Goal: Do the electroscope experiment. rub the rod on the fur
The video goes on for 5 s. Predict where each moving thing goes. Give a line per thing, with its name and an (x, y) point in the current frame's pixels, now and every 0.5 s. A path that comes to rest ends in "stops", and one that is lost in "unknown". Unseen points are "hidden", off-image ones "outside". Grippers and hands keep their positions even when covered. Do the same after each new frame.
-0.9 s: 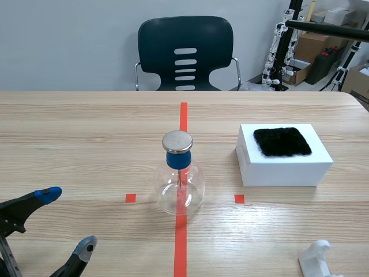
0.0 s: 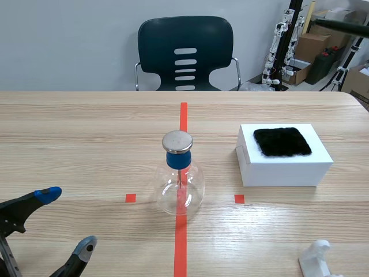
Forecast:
black rod: (344, 27) (337, 34) (334, 67) (333, 113) (328, 120) (322, 127) (319, 130) (325, 130) (323, 131) (328, 131) (320, 132)

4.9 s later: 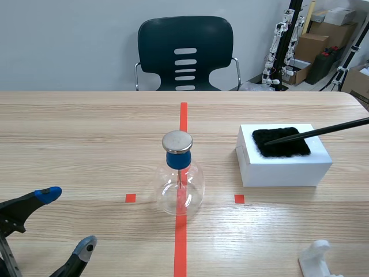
black rod: (318, 132) (329, 129) (327, 104) (333, 68) (341, 87) (345, 79) (348, 71) (351, 66) stops

